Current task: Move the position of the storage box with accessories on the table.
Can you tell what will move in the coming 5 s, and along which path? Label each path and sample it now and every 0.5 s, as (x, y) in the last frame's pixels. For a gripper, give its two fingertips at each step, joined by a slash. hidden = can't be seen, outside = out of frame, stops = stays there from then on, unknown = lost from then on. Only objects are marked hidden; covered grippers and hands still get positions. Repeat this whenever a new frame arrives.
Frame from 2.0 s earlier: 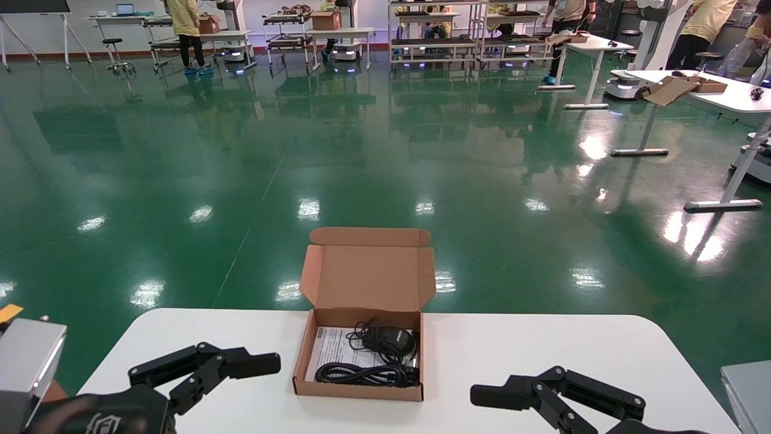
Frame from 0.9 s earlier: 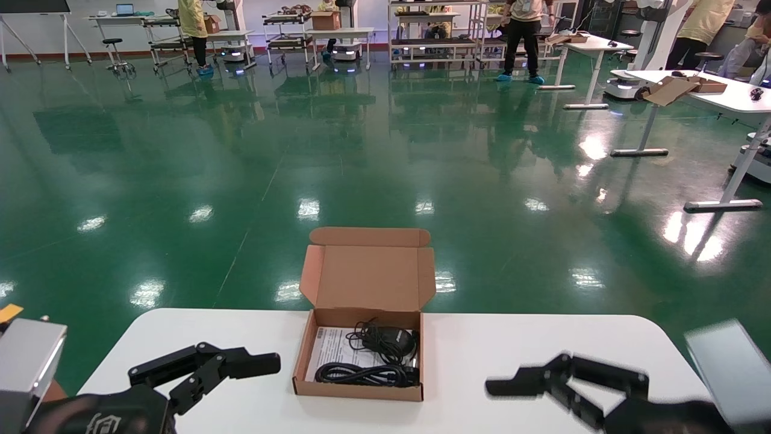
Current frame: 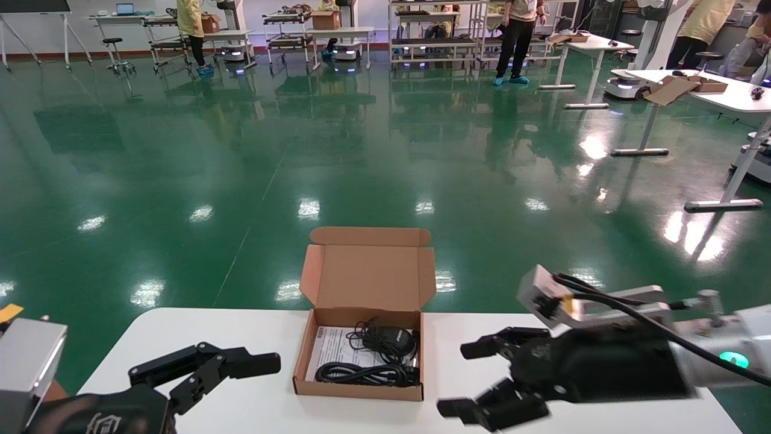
robot's right gripper: (447, 396)/(465, 352) (435, 359)/(462, 337) (438, 354)/(468, 331) (439, 345)/(470, 326) (437, 323)/(472, 320) (429, 326)/(465, 329) (415, 350)/(451, 352) (411, 361)/(448, 363) (408, 367)/(444, 367) (415, 366)/(441, 366) (423, 369)/(434, 369)

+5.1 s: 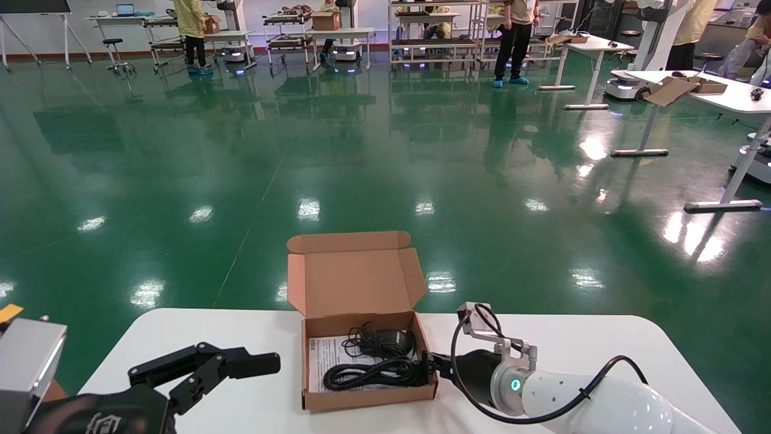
open cardboard box with accessories: (361, 322) (366, 313) (378, 288) (413, 241) (520, 213) (603, 248) (637, 302) (634, 332) (626, 332) (631, 334) (639, 335)
robot's right gripper: (425, 369)/(433, 369) (436, 360)/(438, 360) (449, 320)/(451, 320) (493, 273)/(495, 273) (601, 249)/(604, 249) (688, 286)/(691, 286) (727, 344)/(730, 344) (729, 377)/(732, 377) (717, 383)/(720, 383) (722, 387)/(725, 388) (733, 389)/(737, 389)

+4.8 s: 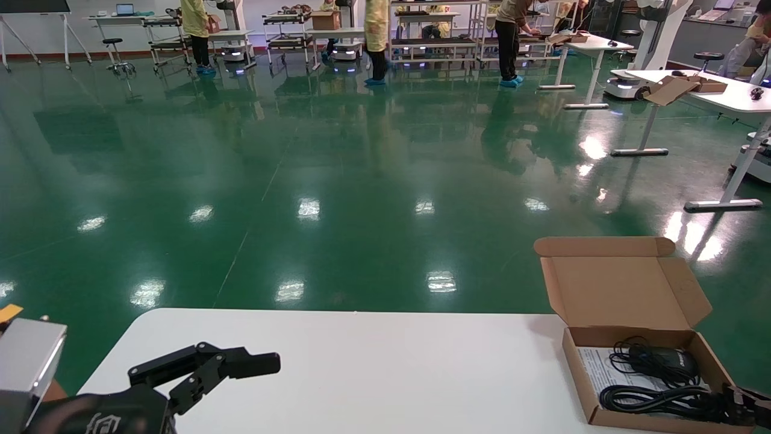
robot's right gripper: (731, 389)/(734, 389) (729, 385)/(736, 385) (715, 368)/(738, 369) (707, 332)/(751, 334) (689, 287)/(737, 293) (671, 231)/(706, 245) (641, 238)/(674, 248) (577, 258)/(603, 254) (530, 306)/(549, 278) (498, 420)/(507, 343) outside

